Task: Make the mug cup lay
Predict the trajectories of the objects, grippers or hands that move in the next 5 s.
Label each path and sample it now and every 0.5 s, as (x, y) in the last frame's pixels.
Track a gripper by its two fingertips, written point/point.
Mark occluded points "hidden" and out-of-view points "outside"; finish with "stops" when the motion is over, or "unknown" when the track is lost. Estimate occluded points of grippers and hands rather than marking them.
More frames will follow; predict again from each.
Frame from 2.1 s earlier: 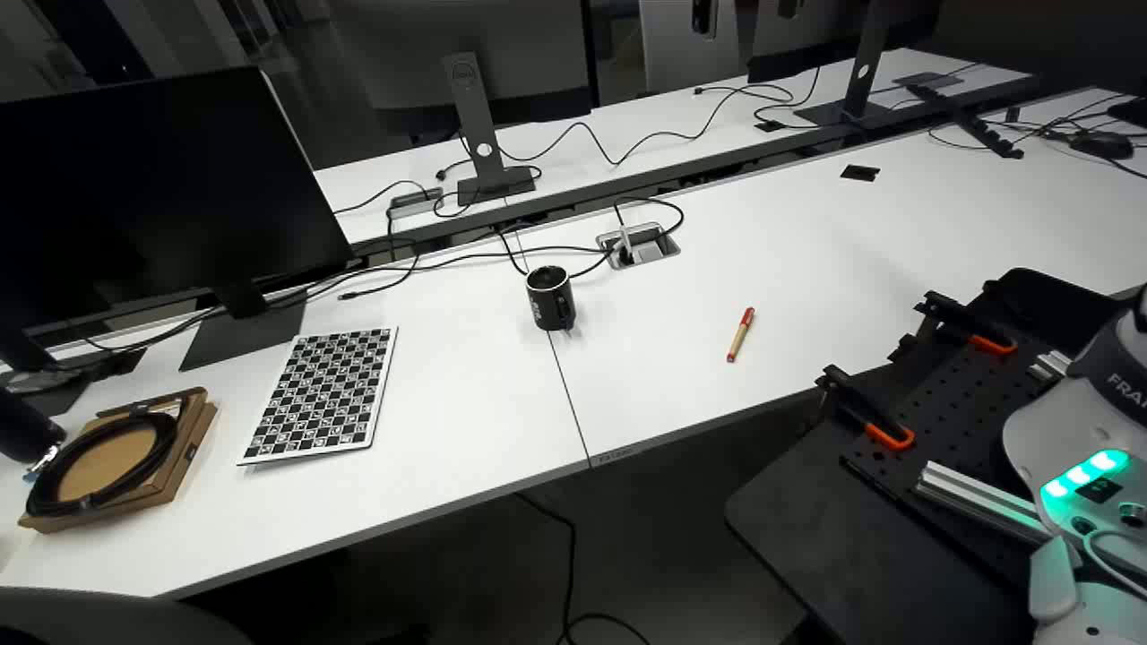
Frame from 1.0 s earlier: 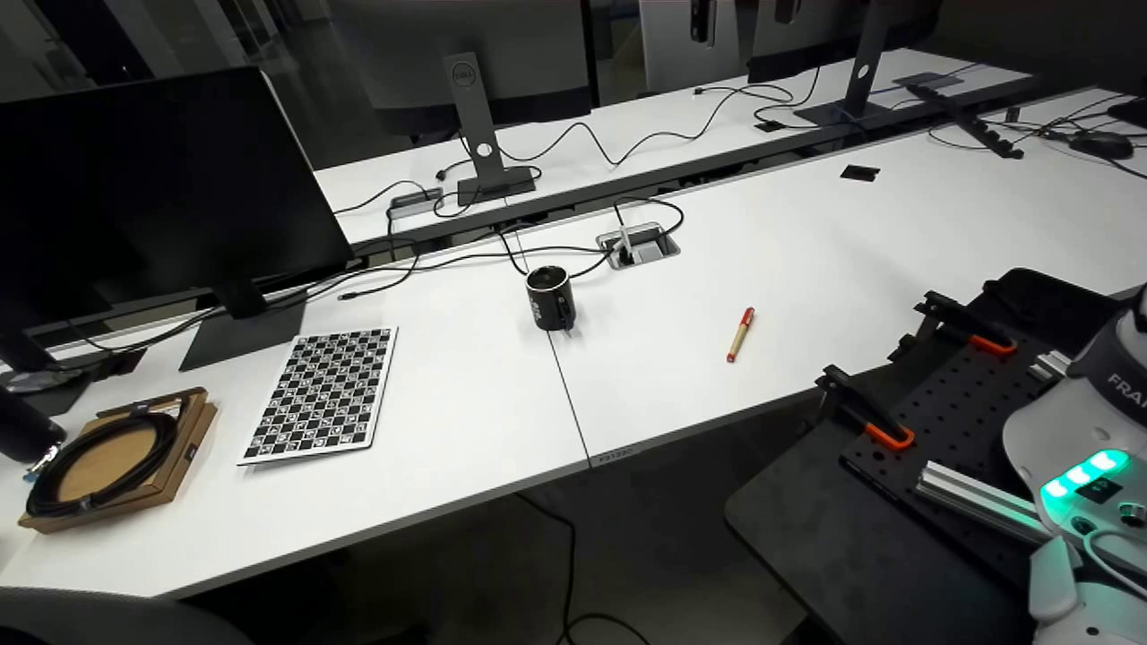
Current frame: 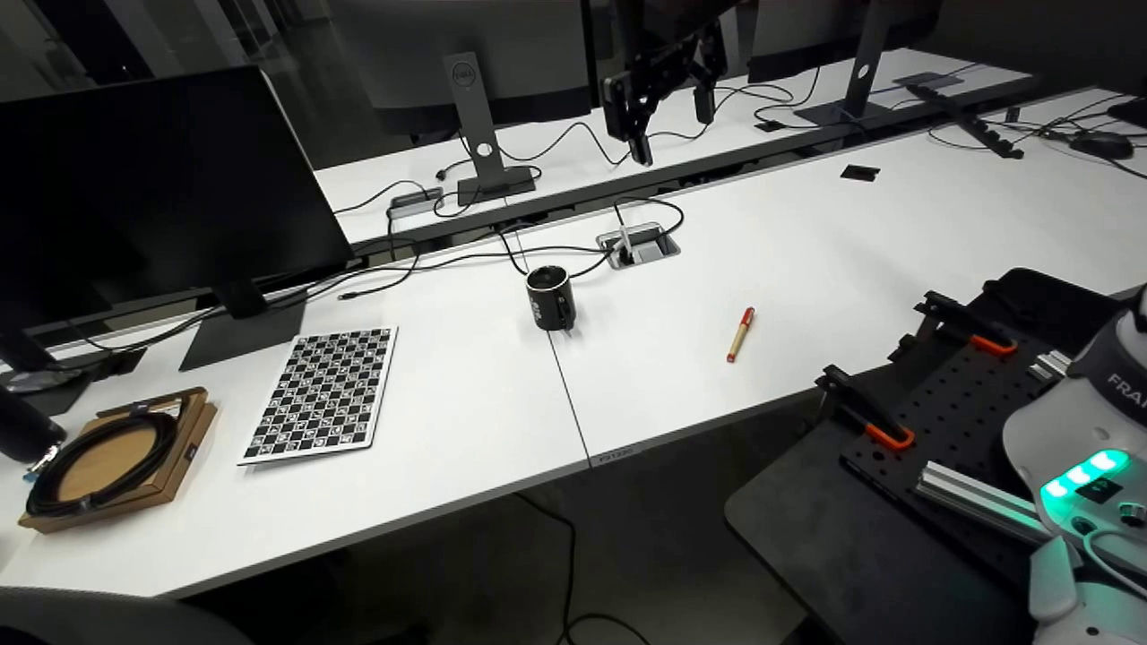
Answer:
gripper: (702, 121)/(647, 160) (695, 134)/(641, 172) (686, 165)/(636, 203) (654, 207)/(608, 244) (630, 201)/(587, 235) (628, 205)/(586, 238) (594, 244)/(550, 265) (588, 272)/(543, 289) (574, 278)/(532, 297) (580, 274)/(542, 296) (583, 281)/(546, 303)

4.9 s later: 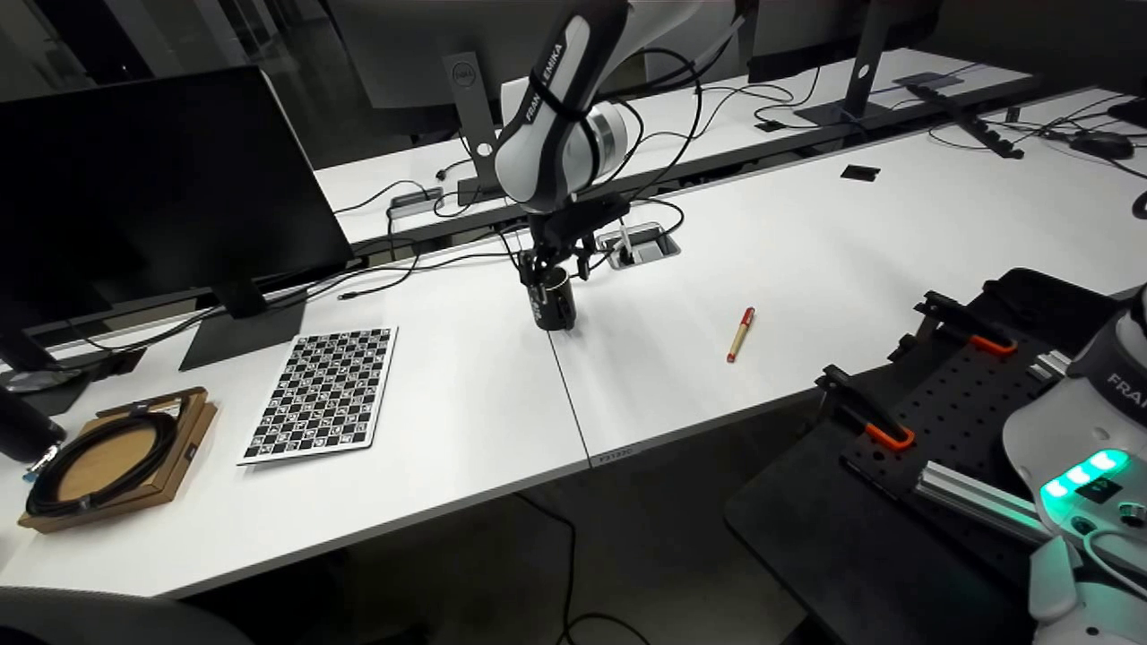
black mug: (550, 297) (550, 297) (550, 298) (547, 300) (545, 300) (542, 298) (541, 297) (541, 297) (537, 302) stops
gripper: (582, 279)/(545, 300) (583, 287)/(547, 308) (575, 296)/(552, 309) (564, 301)/(557, 305) (562, 303)/(555, 306) (560, 303)/(552, 304) (562, 305)/(555, 304) (561, 307)/(554, 305) (559, 307)/(551, 305) stops

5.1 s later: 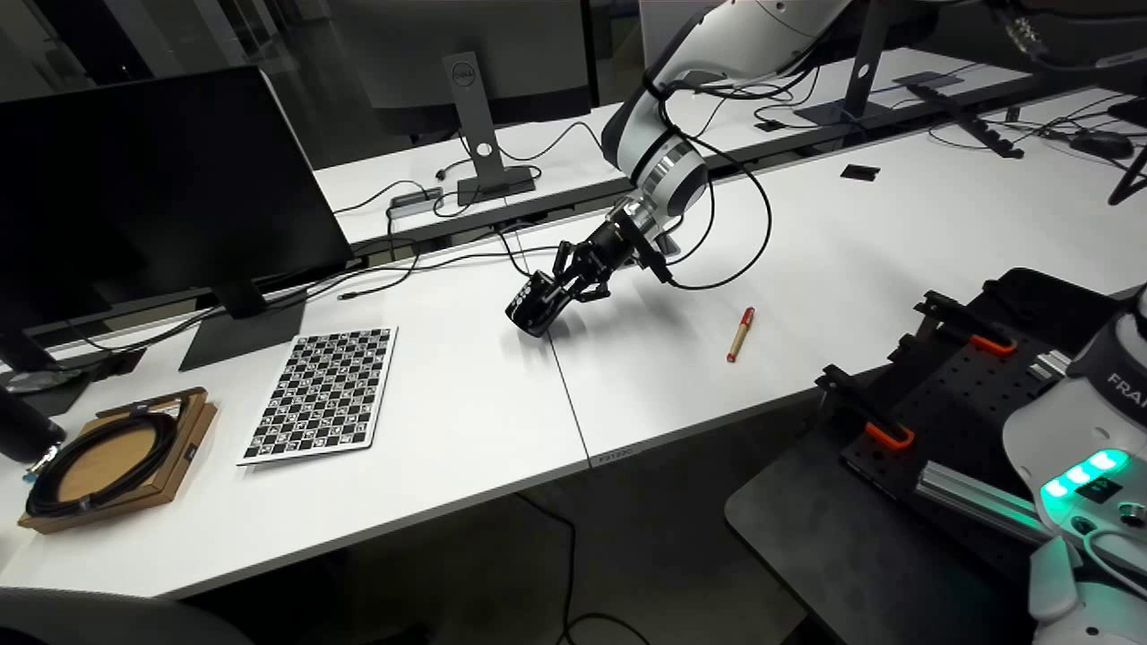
black mug: (536, 305) (534, 304) (538, 301) (539, 298) (539, 293) (540, 291) (545, 292) (548, 292) (553, 296) (561, 303) (563, 305)
gripper: (554, 312)/(548, 305) (554, 310)/(549, 302) (555, 306)/(550, 298) (555, 305)/(550, 297) (557, 303)/(553, 295) (556, 303)/(553, 296) (566, 307)/(563, 301) (567, 307)/(564, 301) (575, 311)/(569, 300) (587, 318)/(570, 289) (592, 318)/(573, 286)

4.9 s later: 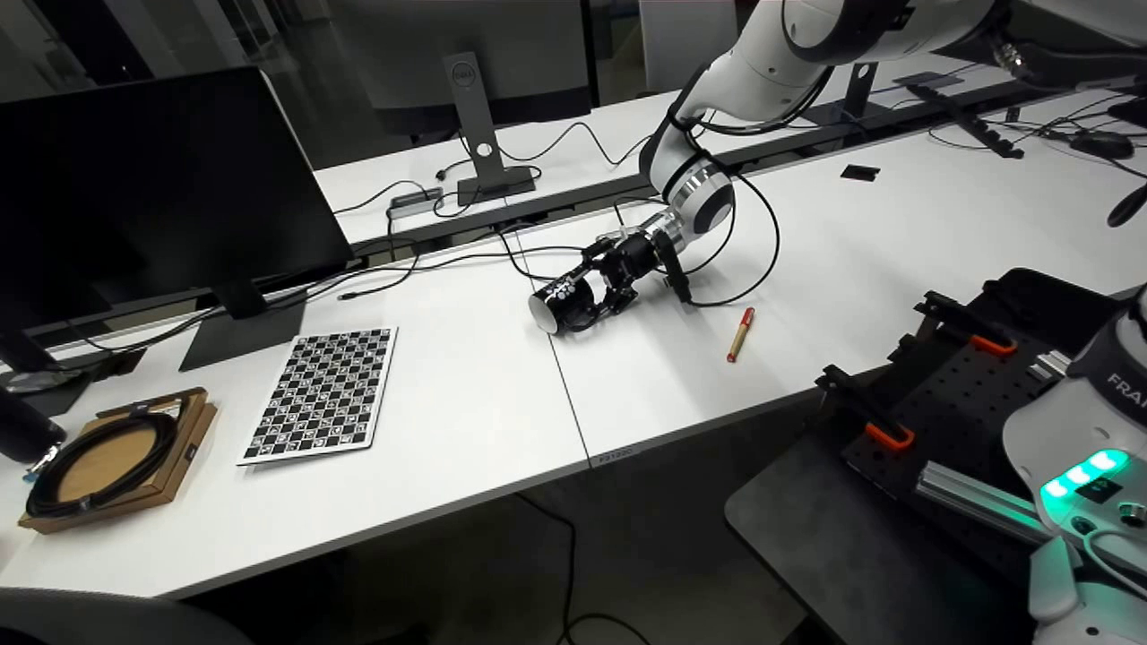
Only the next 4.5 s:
gripper: (591, 318)/(572, 286) (600, 310)/(580, 280) (603, 300)/(582, 271) (601, 290)/(579, 262) (596, 268)/(572, 243) (585, 240)/(558, 220) (583, 207)/(551, 199) (588, 178)/(552, 181) (589, 165)/(553, 173) (568, 178)/(529, 177)

